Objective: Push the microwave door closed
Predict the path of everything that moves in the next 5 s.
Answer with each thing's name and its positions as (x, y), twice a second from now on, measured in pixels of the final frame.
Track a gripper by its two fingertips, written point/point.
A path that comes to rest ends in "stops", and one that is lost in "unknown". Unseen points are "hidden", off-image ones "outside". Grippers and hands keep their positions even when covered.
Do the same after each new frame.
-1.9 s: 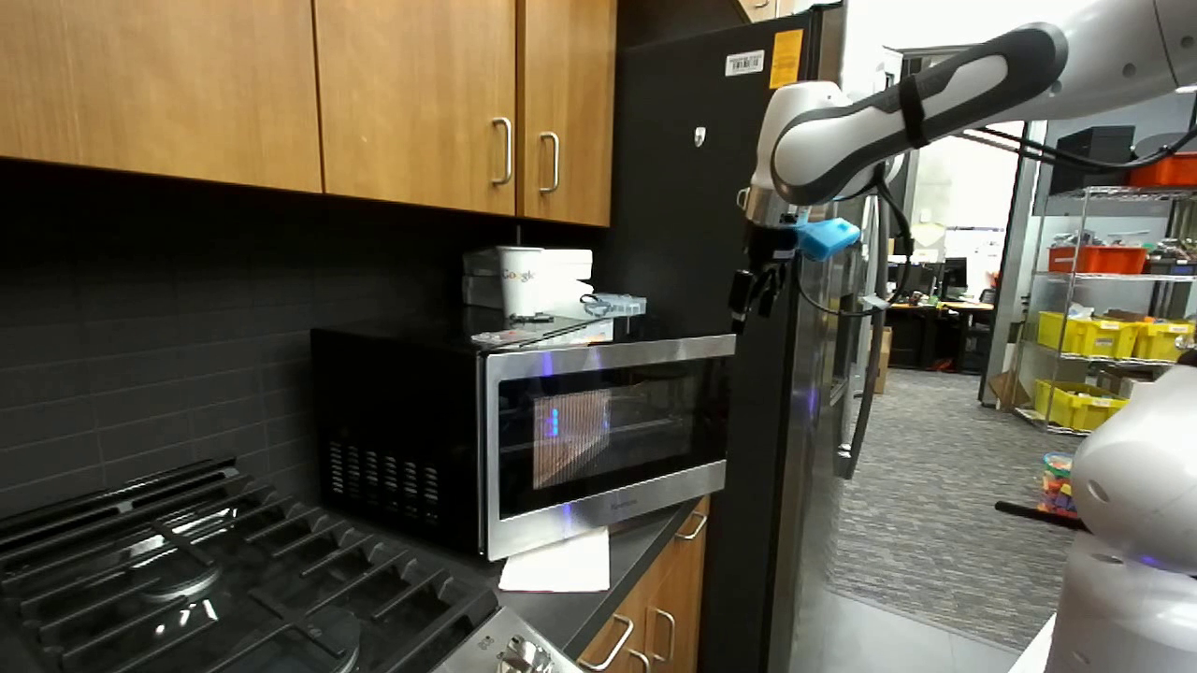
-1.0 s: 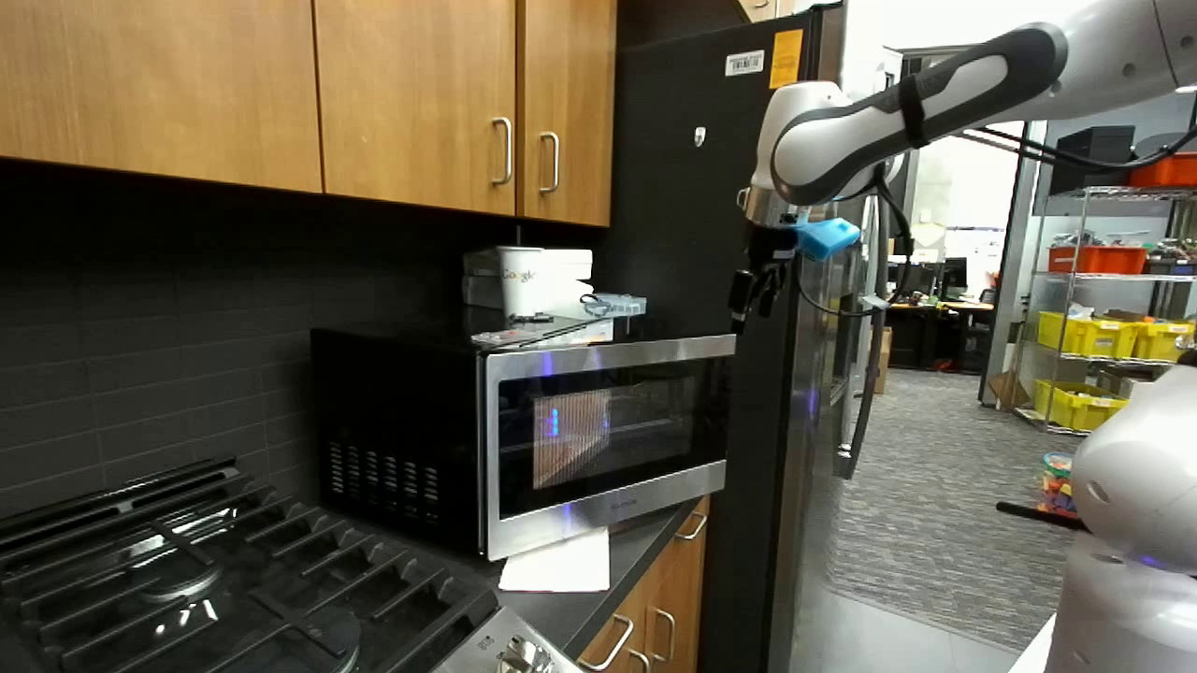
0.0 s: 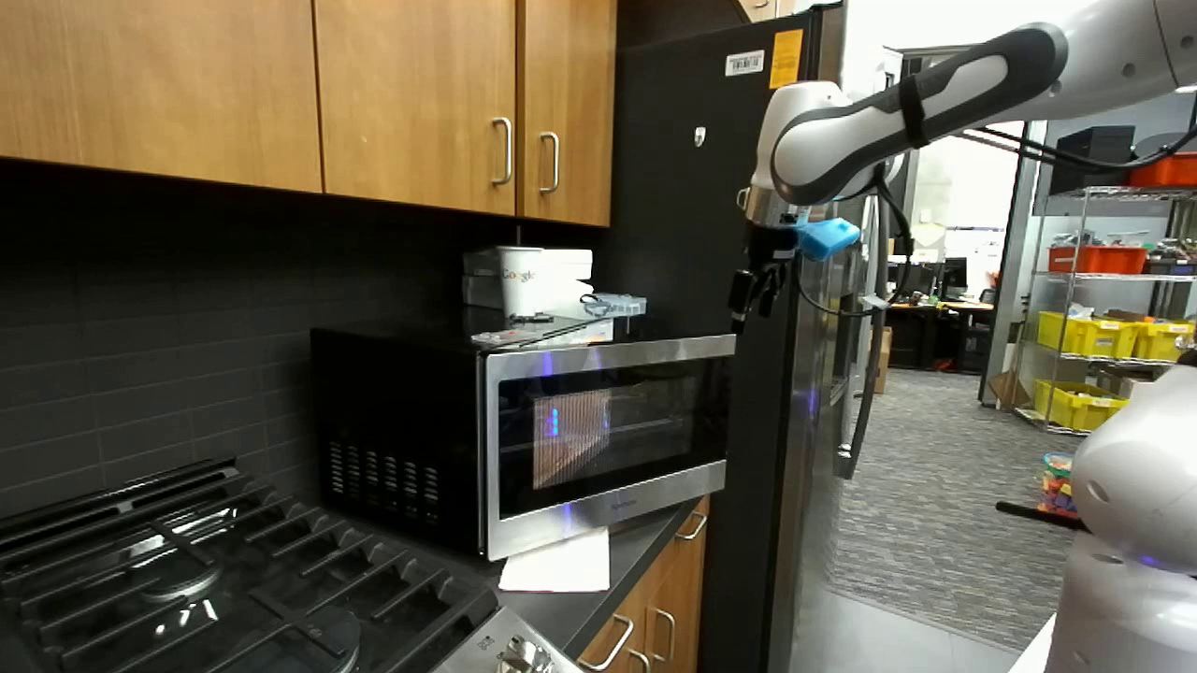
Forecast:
gripper: (762, 315)/(739, 331) (762, 315)/(739, 331) (762, 315)/(739, 331) (760, 314)/(737, 330) (757, 310)/(728, 325) (762, 315)/(724, 326) (763, 322)/(722, 331) (758, 326)/(718, 334) (760, 334)/(721, 340) (759, 334)/(722, 341) (751, 342)/(731, 347)

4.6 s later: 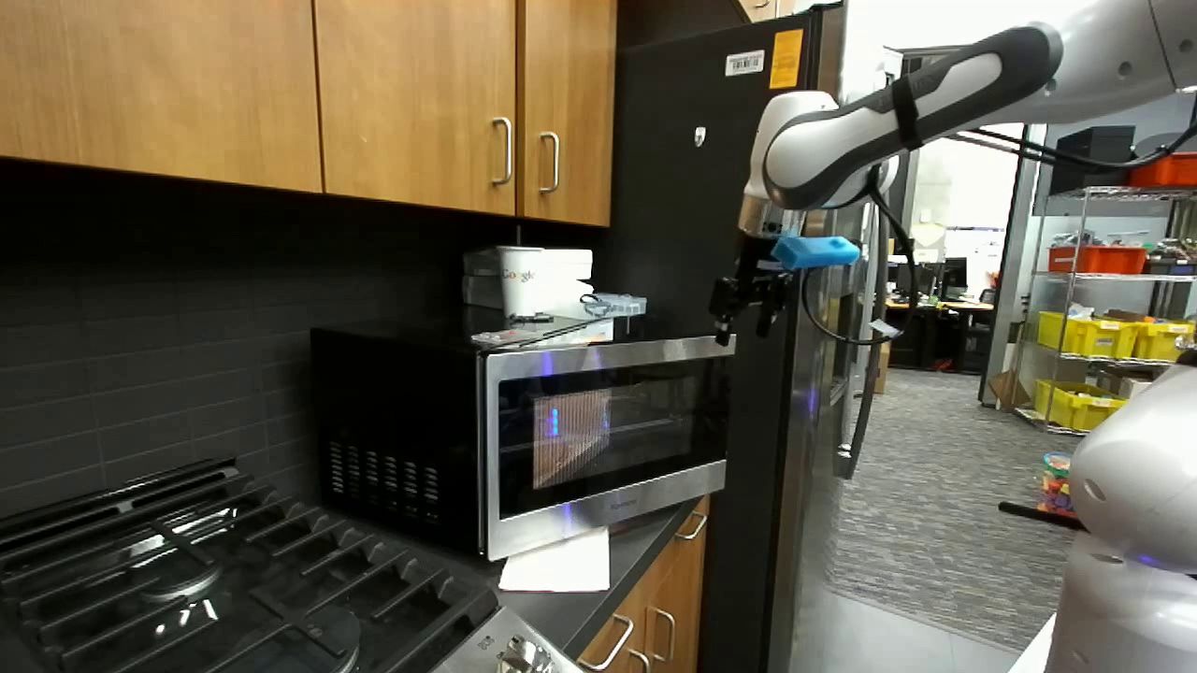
stainless steel microwave door: (615, 428) (615, 428) (615, 428) (615, 428) (615, 428) (615, 428) (615, 428) (604, 426) (588, 422) (571, 419) (560, 415)
gripper: (758, 335)/(723, 342) (749, 344)/(733, 347) (731, 347)/(730, 347) (750, 416)/(749, 416) (753, 477)/(753, 477) (730, 427)/(730, 427) (719, 418)/(719, 418) (709, 399)/(709, 399) (653, 397)/(653, 396) (599, 349)/(598, 348) (592, 350)/(592, 349)

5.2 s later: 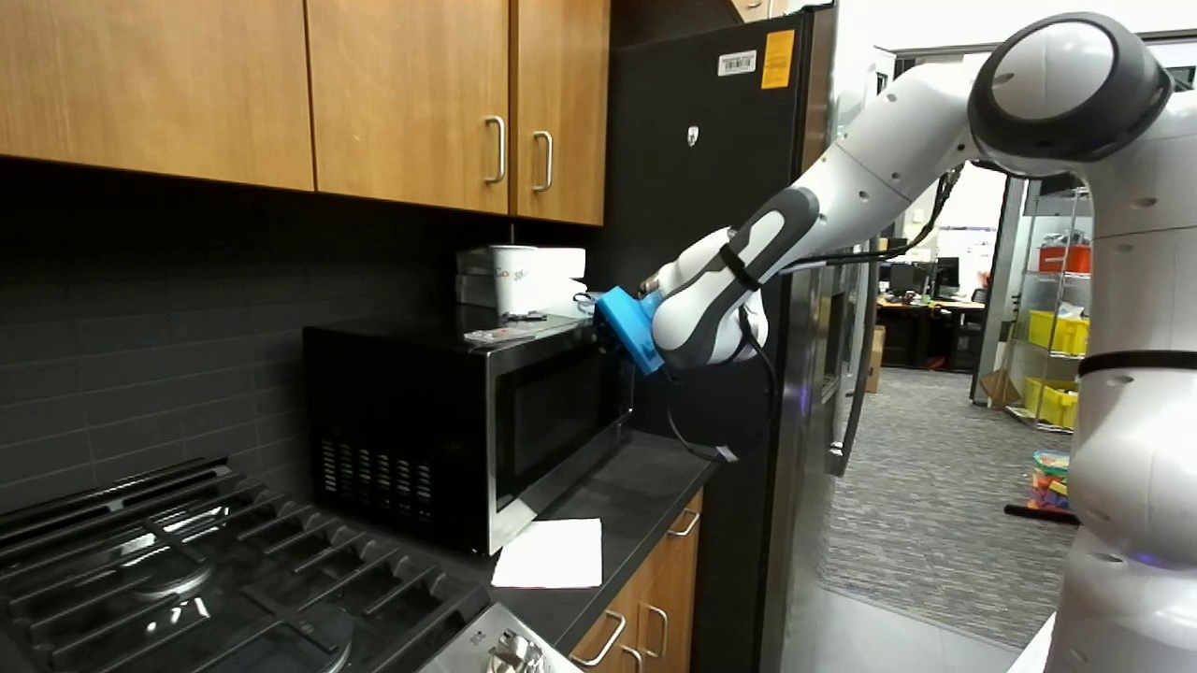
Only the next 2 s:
gripper: (589, 350)/(589, 350) (597, 403)/(597, 403) (649, 425)/(649, 424) (634, 436)/(633, 436) (650, 417)/(644, 417)

